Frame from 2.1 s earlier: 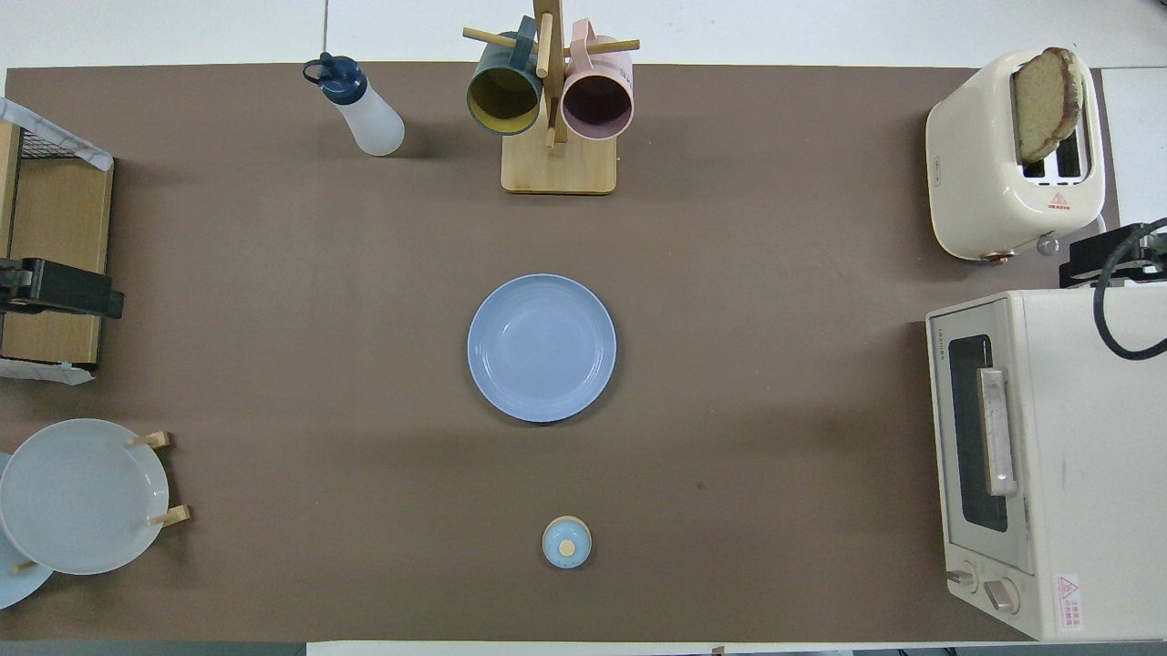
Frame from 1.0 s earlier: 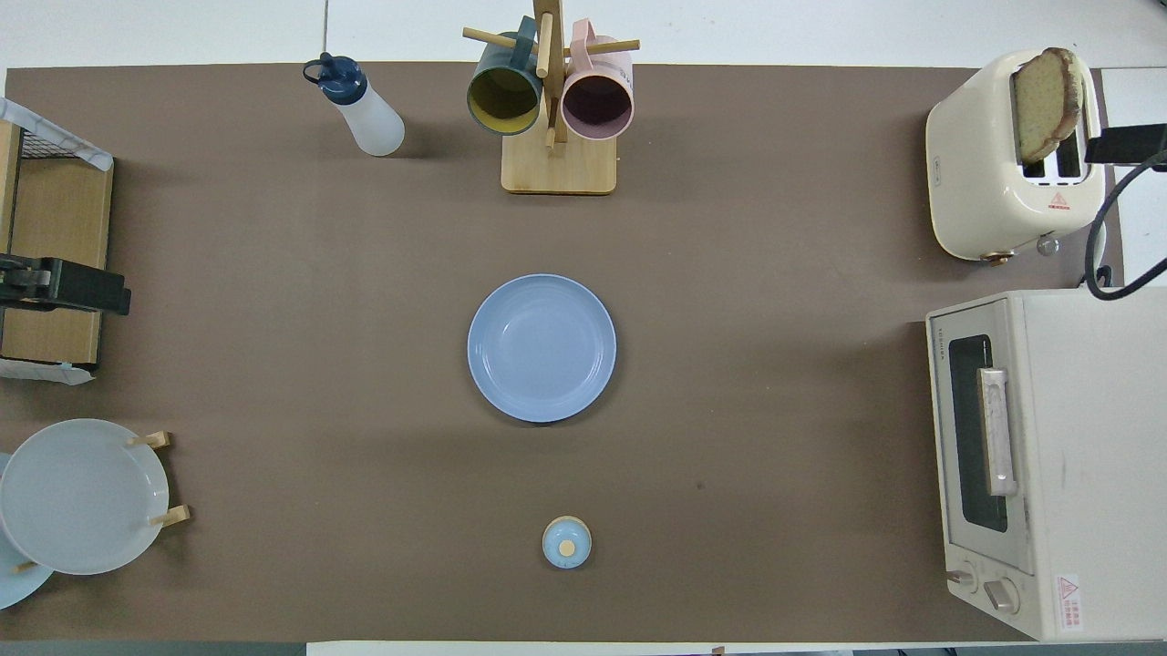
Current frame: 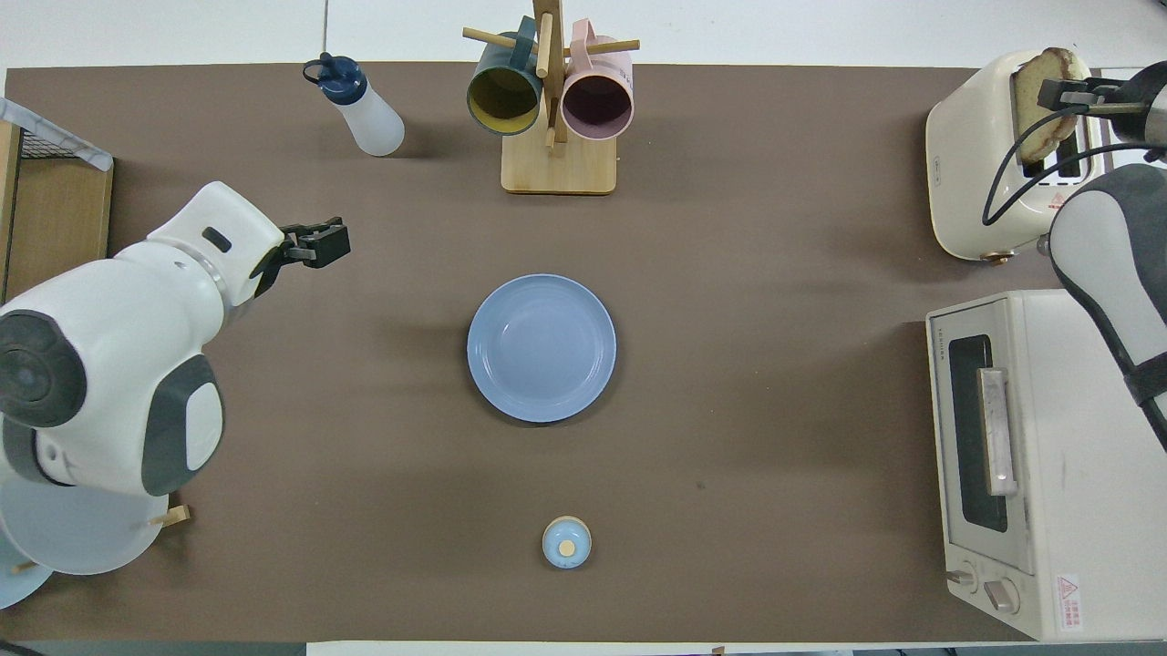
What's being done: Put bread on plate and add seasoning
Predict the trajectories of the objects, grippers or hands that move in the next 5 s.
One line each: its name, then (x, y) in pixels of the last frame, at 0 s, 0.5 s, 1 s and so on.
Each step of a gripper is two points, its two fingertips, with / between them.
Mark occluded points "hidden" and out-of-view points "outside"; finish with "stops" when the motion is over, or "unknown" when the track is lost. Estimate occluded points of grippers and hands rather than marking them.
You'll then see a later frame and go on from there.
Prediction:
slice of bread: (1041, 108) (1052, 107) (1027, 126) (849, 205) (620, 301) (518, 344) (517, 350) (549, 340) (572, 328) stops
seasoning bottle with blue cap: (361, 109) (361, 109) (361, 109) (361, 109) (361, 109) (360, 108) (359, 107) (361, 108) (348, 98) (306, 87) (256, 132)
robot's left gripper: (330, 222)/(252, 222) (385, 203)/(319, 202) (385, 158)/(319, 161) (392, 130)/(327, 133) (386, 119)/(321, 122) (404, 114)/(340, 119) (398, 100)/(336, 106) (394, 108)/(355, 111) (380, 107)/(343, 110) (334, 96)/(297, 95) (288, 162)/(249, 144)
robot's right gripper: (1098, 90)/(1044, 87) (1069, 94)/(1062, 94) (1113, 81)/(1105, 83) (854, 163)/(847, 164) (595, 294)/(589, 294) (520, 324)/(515, 325) (518, 345)/(513, 345) (587, 316)/(582, 315) (615, 315)/(607, 314) (637, 315)/(577, 306) (635, 299)/(563, 287)

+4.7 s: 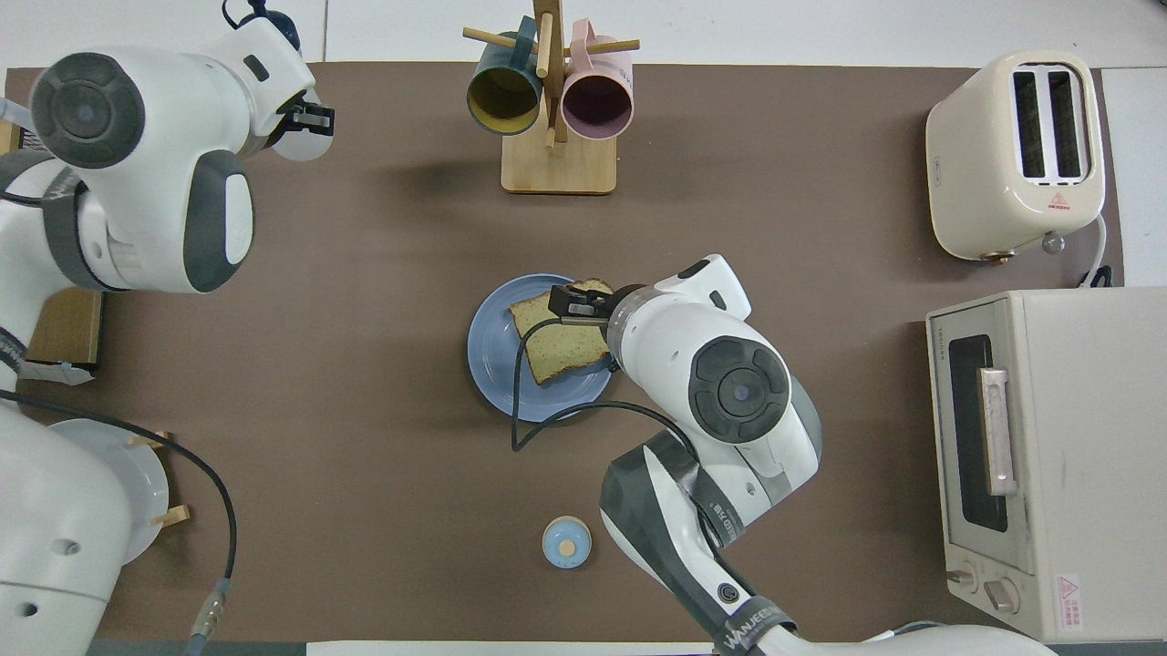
seasoning bottle with blue cap: (284, 87) (240, 163) (295, 306) (348, 388) (361, 416) (360, 420) (359, 421) (359, 421) (361, 417) (363, 411) (361, 406)
robot's left gripper: (314, 111)/(275, 103) (260, 214)/(225, 188) (286, 353)/(265, 314) (349, 439)/(337, 394) (361, 447)/(352, 403) stops
robot's right gripper: (639, 307)/(570, 295) (627, 311)/(554, 302) (608, 340)/(529, 308) (549, 350)/(469, 293) (446, 381)/(383, 344) (433, 393)/(387, 367) (438, 401)/(399, 382) (437, 402)/(401, 384) (424, 395)/(412, 389) (432, 380)/(420, 372) (429, 373)/(417, 364)

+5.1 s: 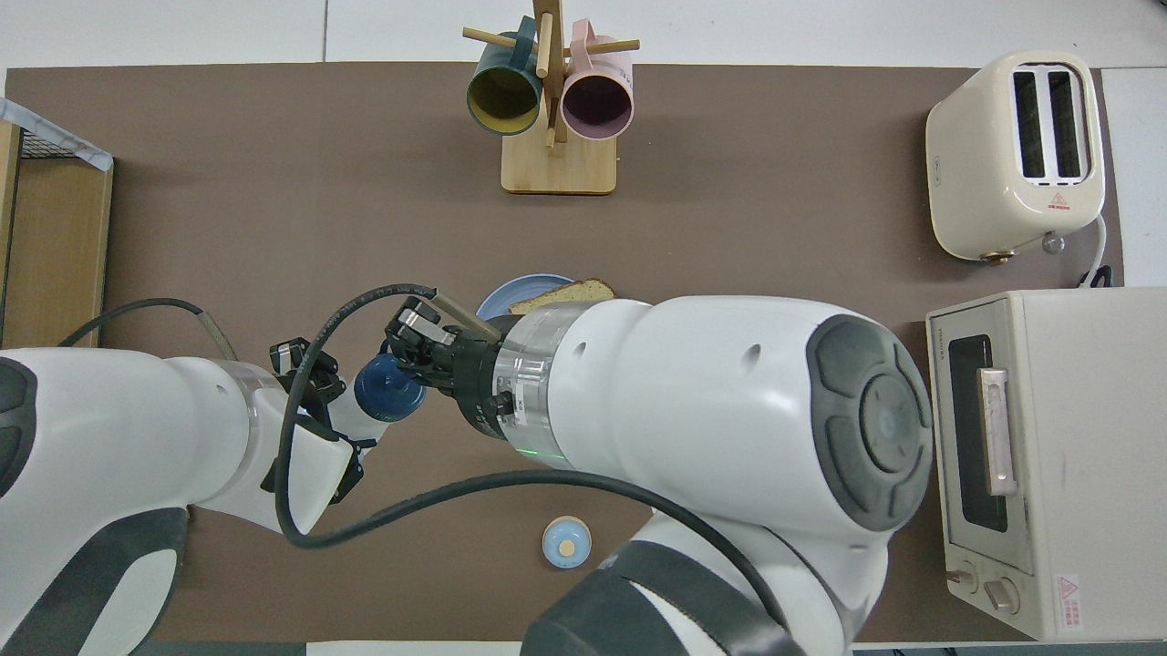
seasoning bottle with blue cap: (359, 405) (354, 400) (364, 427) (361, 404) (385, 373) (432, 341) (445, 330) (446, 332) (458, 322) (451, 295) (467, 292)
robot's left gripper: (363, 439)/(352, 395) (355, 440)/(344, 396) (356, 461)/(347, 417) (334, 444)/(322, 401) (358, 396)/(344, 356) (405, 370)/(396, 332) (417, 351)/(411, 314) (403, 358)/(405, 321) (439, 346)/(447, 310) (431, 314)/(441, 278) (415, 293)/(424, 257)
robot's right gripper: (426, 369)/(414, 360) (422, 346)/(411, 337) (447, 323)/(418, 296) (618, 314)/(543, 258) (866, 302)/(780, 277) (1112, 297)/(1008, 291) (1134, 301)/(1033, 296) outside/(1071, 298) outside/(1075, 298) stops

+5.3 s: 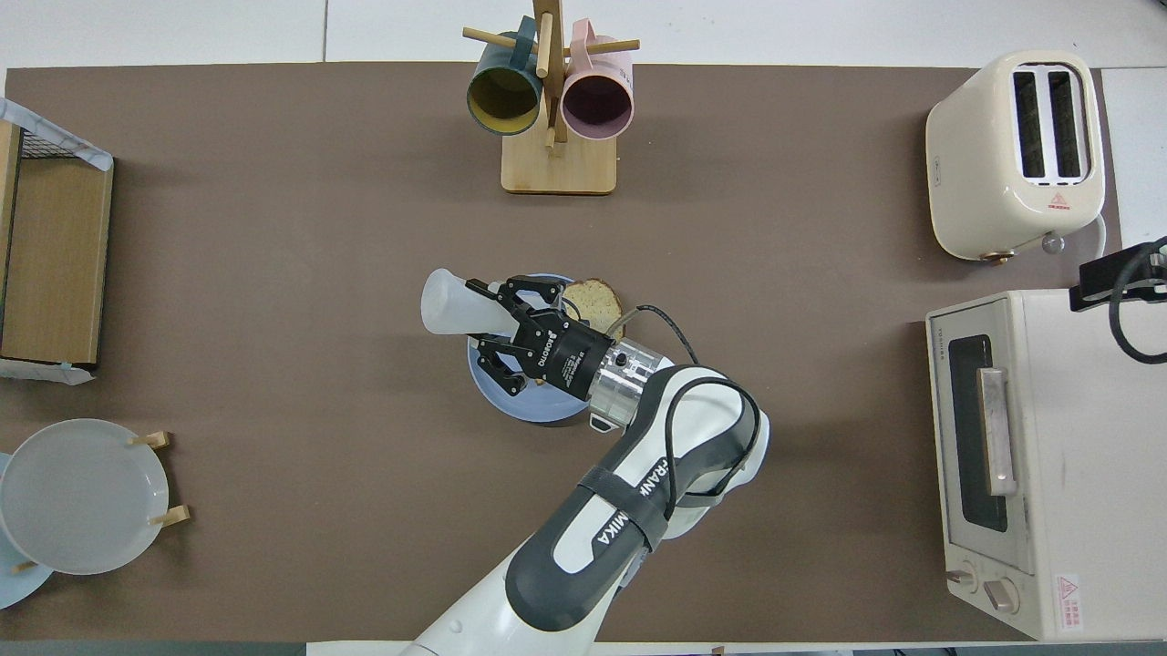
seasoning bottle with blue cap: (490, 306) (460, 291) (462, 291) (428, 283) (322, 214) (264, 138) (285, 115) (343, 128) (350, 132) stops
robot's left gripper: (454, 317)/(465, 282) (419, 300)/(428, 265) (425, 303)/(432, 267) (412, 342)/(397, 304) (297, 274)/(249, 244) (292, 163)/(245, 151) (327, 132)/(286, 126) (375, 137)/(340, 130) (371, 131)/(338, 125) (373, 139)/(341, 133) (374, 142)/(347, 137)

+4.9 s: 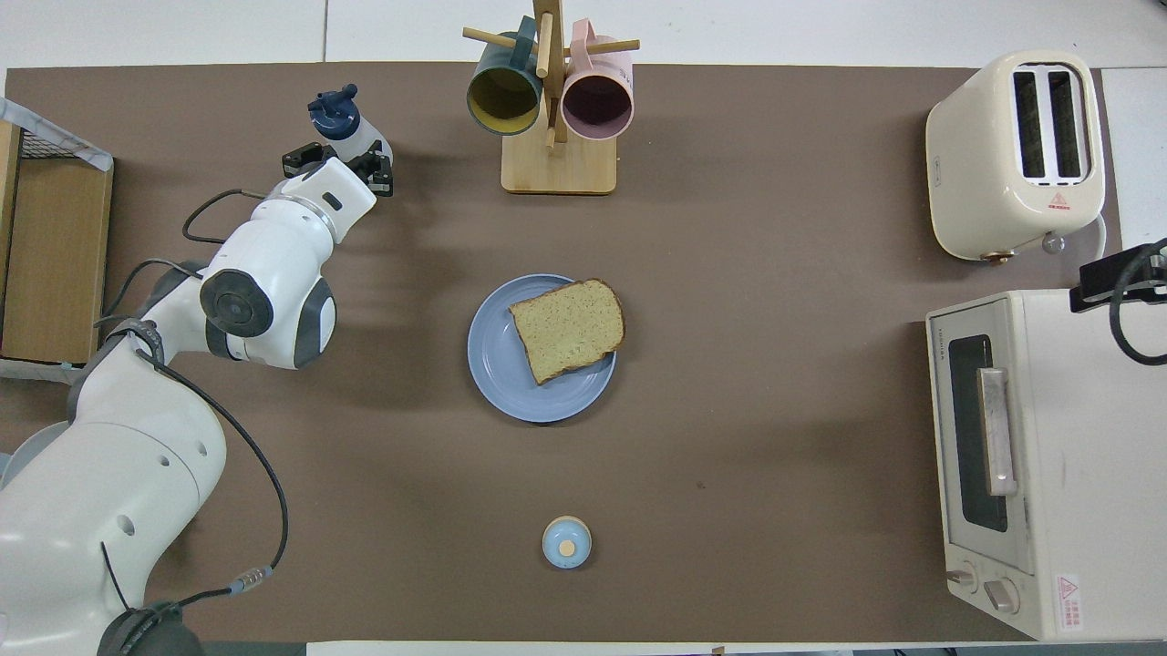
robot's left gripper: (374, 142)/(346, 137) (387, 153)/(324, 142) (378, 166)/(316, 156) (387, 219)/(321, 209) (356, 218)/(271, 216) (247, 231)/(143, 218) (225, 240)/(119, 221) (142, 261)/(31, 252) (101, 305)/outside (139, 308)/(35, 303) (127, 298)/(19, 293)

